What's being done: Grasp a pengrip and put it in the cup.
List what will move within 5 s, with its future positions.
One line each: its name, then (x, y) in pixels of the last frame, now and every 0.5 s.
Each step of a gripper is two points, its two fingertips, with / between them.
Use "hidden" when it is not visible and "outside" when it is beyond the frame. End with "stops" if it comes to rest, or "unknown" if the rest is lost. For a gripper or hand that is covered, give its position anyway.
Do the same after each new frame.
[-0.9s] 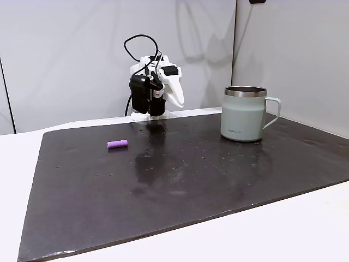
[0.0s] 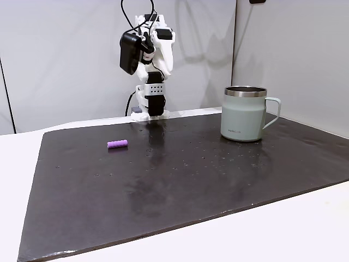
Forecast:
purple pen grip: (117, 144) (117, 144) (117, 144) (117, 144) (117, 143) (116, 142) (115, 140) (108, 120) (120, 71) (158, 69) (197, 67)
white robot gripper: (171, 71)/(168, 75) (154, 74)/(152, 77) (137, 81)/(136, 82) (124, 104)/(122, 102) (118, 120)/(116, 117) (118, 131)/(115, 128) (117, 142)/(114, 138) (111, 122)/(109, 118) (123, 73)/(121, 70) (161, 70)/(158, 68) (200, 67)/(195, 66)

